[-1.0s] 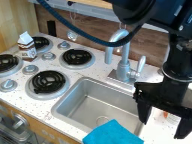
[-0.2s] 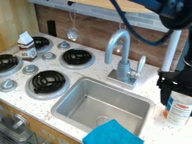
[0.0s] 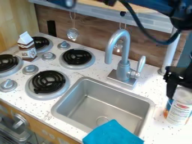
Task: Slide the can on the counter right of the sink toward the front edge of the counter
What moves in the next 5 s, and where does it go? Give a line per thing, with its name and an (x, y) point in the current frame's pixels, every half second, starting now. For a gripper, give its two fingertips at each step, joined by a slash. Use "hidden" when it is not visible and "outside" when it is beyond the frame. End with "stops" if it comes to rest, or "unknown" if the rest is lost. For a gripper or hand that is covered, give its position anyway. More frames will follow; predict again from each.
tin can with white and blue label: (179, 106) (179, 106) (179, 106) (179, 106) (179, 106) (179, 106) (176, 108) (171, 115) (169, 124) (167, 133) (166, 138)
black robot gripper: (170, 99)/(191, 110) (174, 85)/(191, 95) (178, 82)/(191, 91) (177, 81)/(191, 91) (176, 83)/(191, 93) (177, 81)/(191, 91) (170, 89)/(191, 100) (166, 97)/(189, 109) (164, 104)/(188, 115) (163, 111)/(188, 123) (162, 116)/(187, 129)

